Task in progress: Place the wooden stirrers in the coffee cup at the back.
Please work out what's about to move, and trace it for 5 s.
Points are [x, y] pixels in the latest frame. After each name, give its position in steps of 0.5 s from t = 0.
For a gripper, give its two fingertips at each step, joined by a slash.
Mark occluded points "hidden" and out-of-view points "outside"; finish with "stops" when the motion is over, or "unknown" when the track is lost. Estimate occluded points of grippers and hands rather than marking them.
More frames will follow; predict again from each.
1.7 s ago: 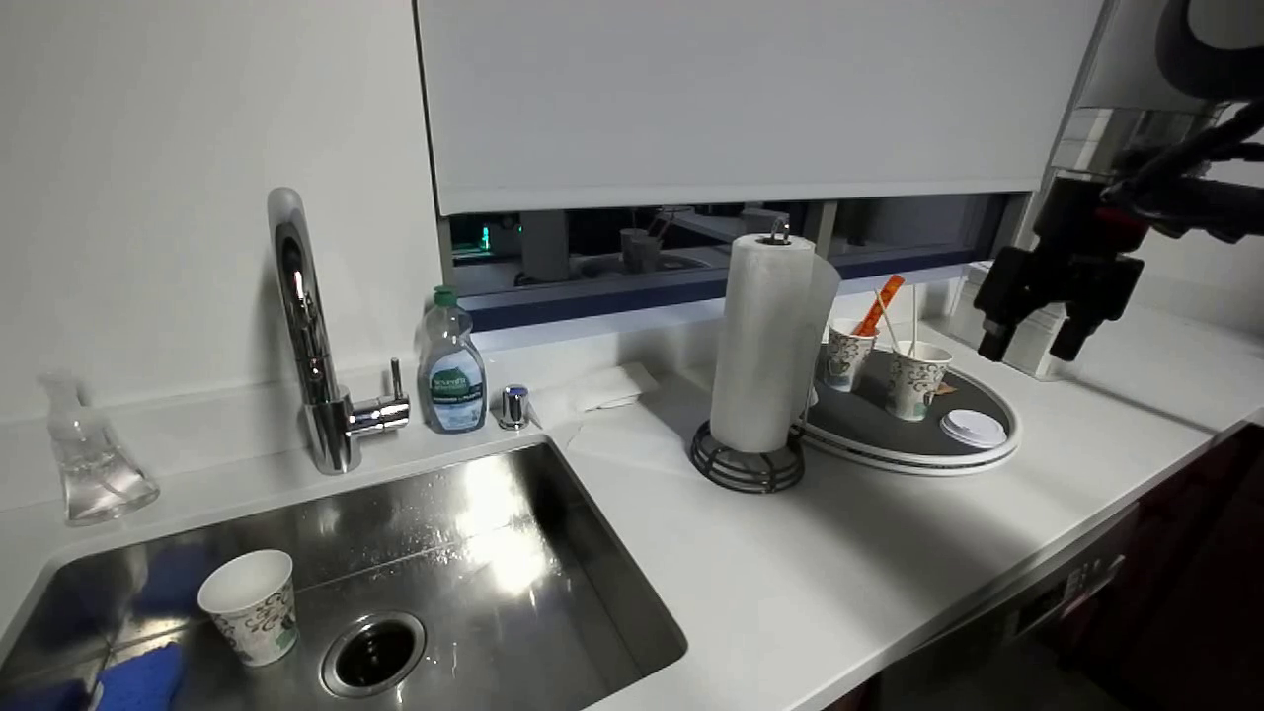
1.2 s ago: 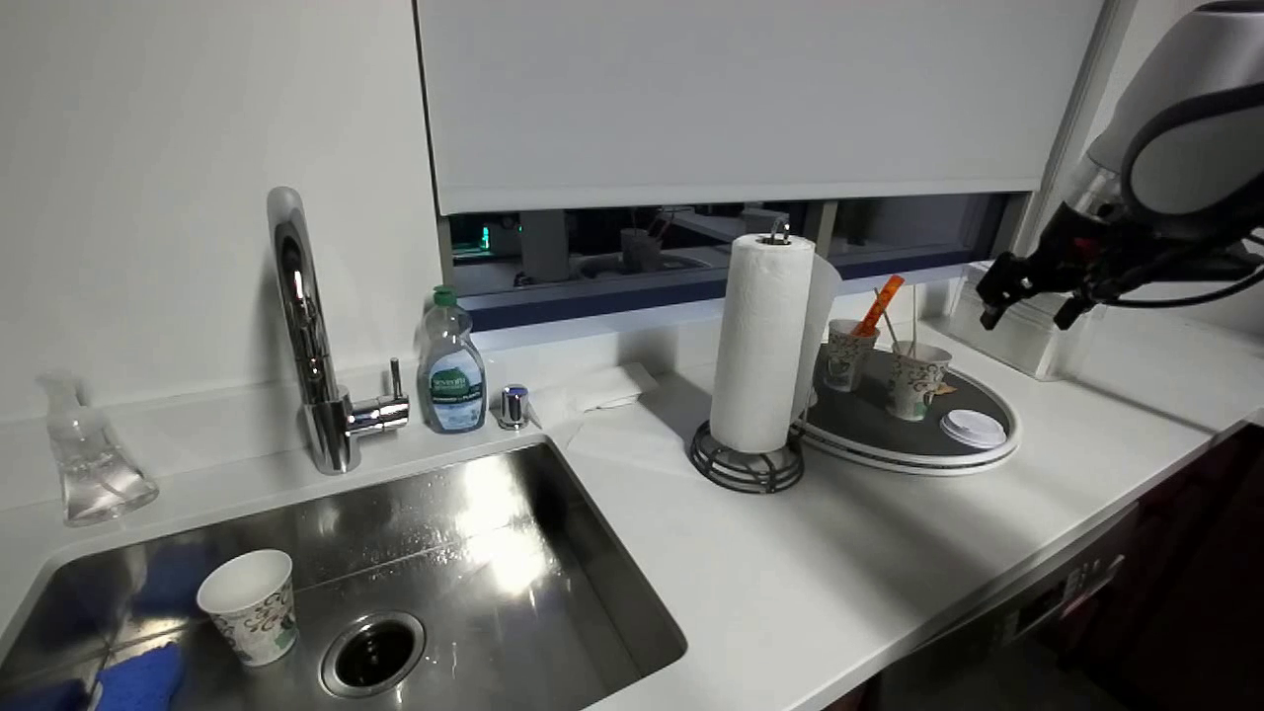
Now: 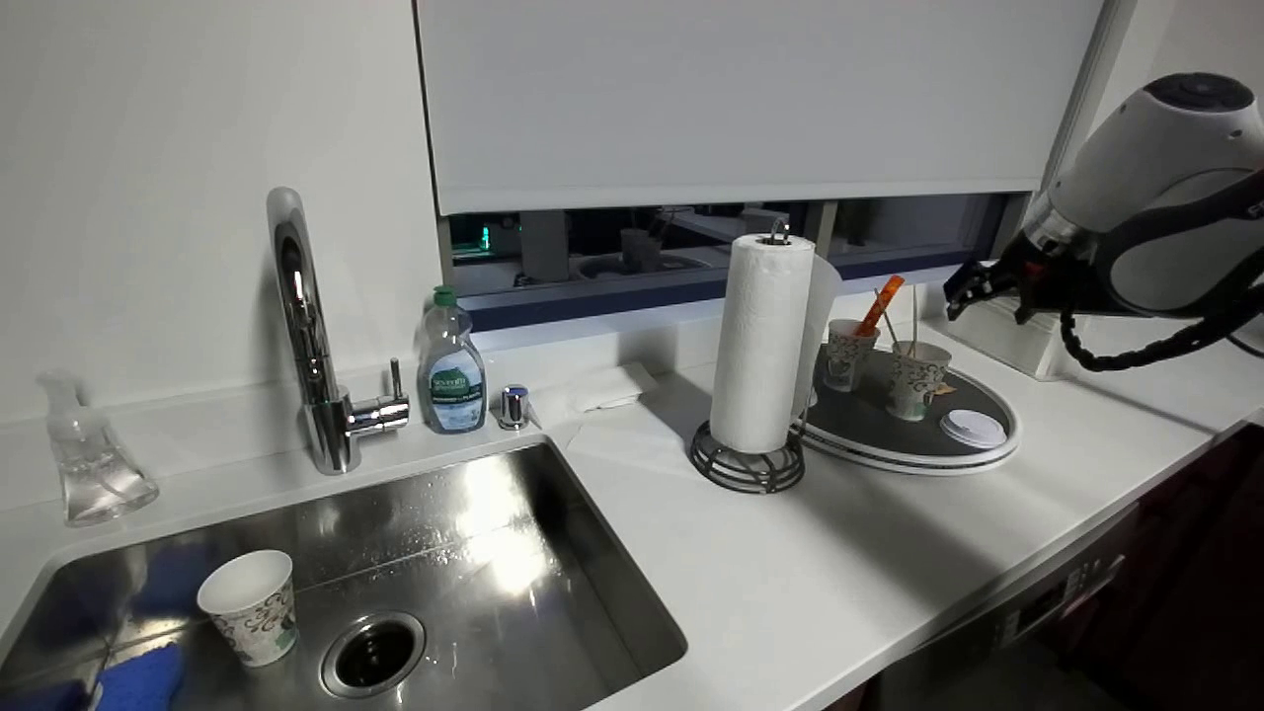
gripper: [1013, 318]/[951, 316] [999, 301]/[941, 302] [959, 298]/[907, 302] [946, 324]/[894, 328] [943, 323]/[891, 328] [933, 315]/[881, 323] [939, 328]/[886, 335] [937, 328]/[883, 332] [917, 323]/[876, 327] [897, 325]/[886, 325] [912, 301]/[909, 301]

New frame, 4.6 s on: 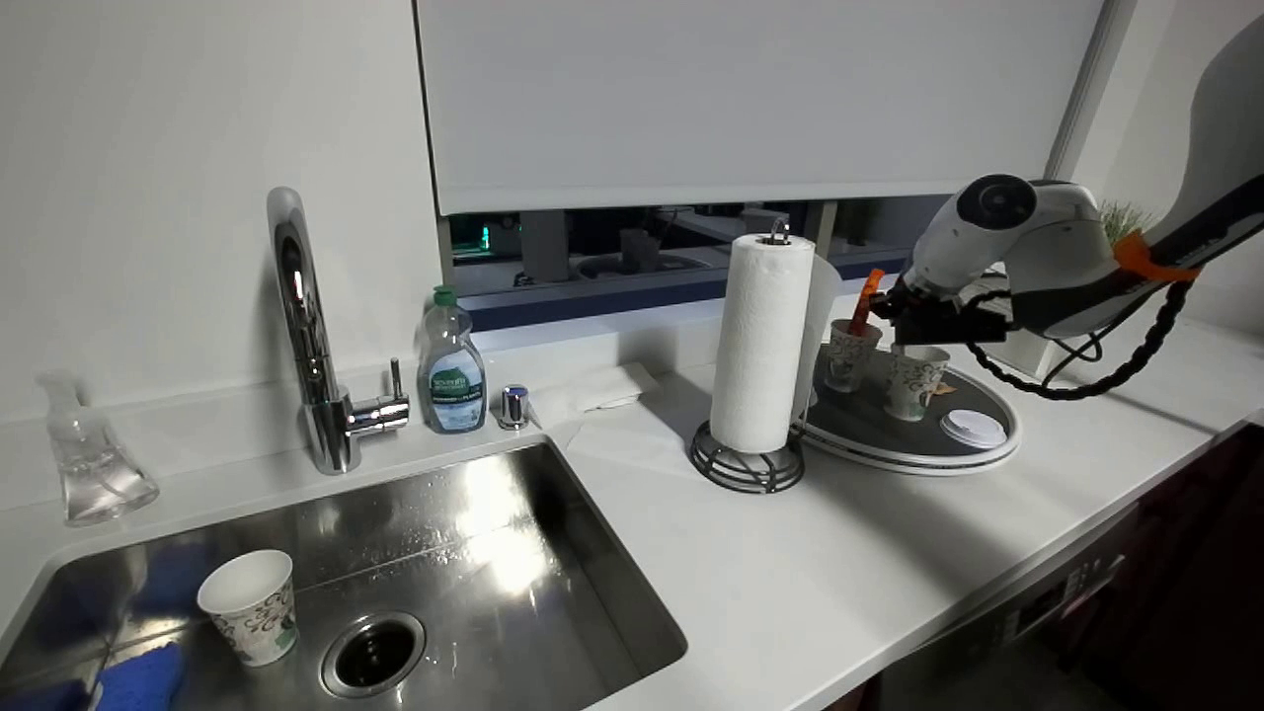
wooden stirrer: [909, 342] [923, 320] [932, 288] [907, 269] [882, 259] [859, 303] [864, 318] stops
gripper: [895, 320]/[892, 321] [916, 295]/[913, 295] [932, 257]/[929, 257] [928, 210]/[925, 210] [890, 220]/[888, 220] [870, 261]/[866, 260] [890, 265]/[856, 259] [937, 278]/[881, 271] [943, 300]/[887, 295] [918, 307]/[874, 306] [897, 306]/[884, 306]

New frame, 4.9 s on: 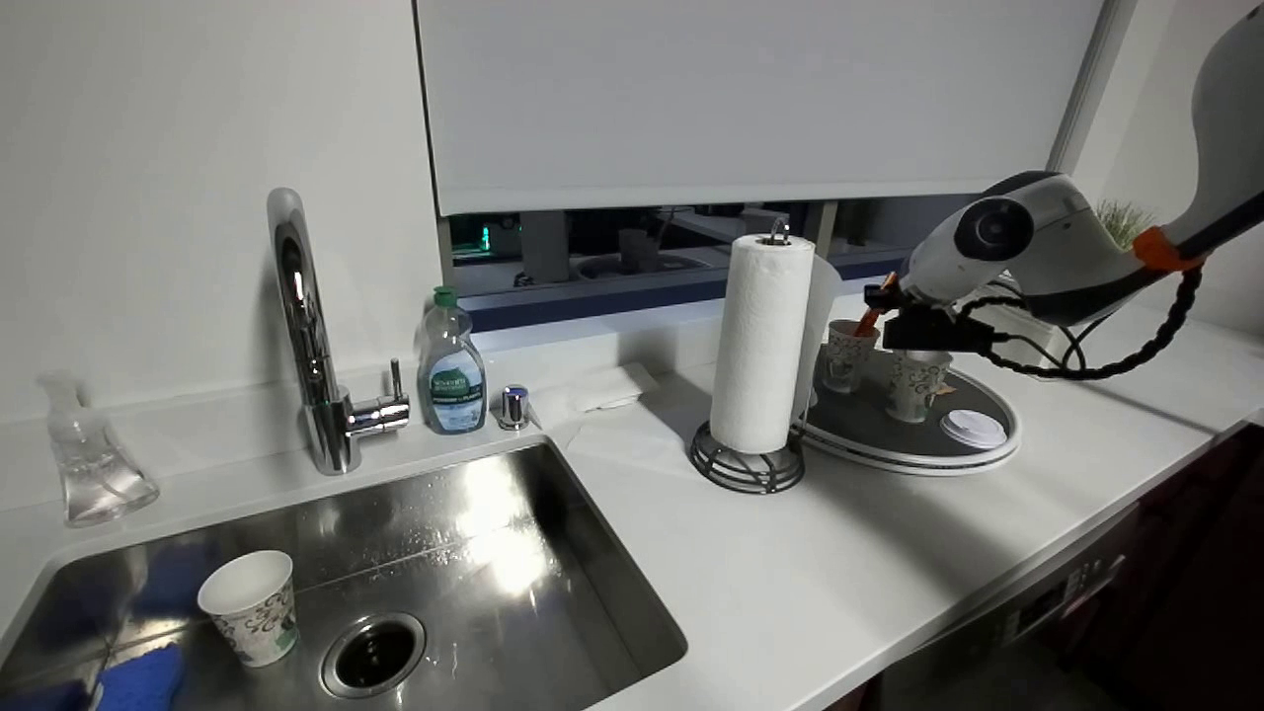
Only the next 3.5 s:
wooden stirrer: [903, 344] [902, 324] [921, 273] [899, 244] [866, 271] [854, 299] [853, 314] [851, 326]
gripper: [899, 308]/[882, 308] [901, 291]/[898, 291] [928, 224]/[924, 224] [924, 180]/[921, 179] [891, 210]/[888, 209] [882, 241]/[869, 237] [900, 226]/[858, 212] [955, 272]/[900, 261]

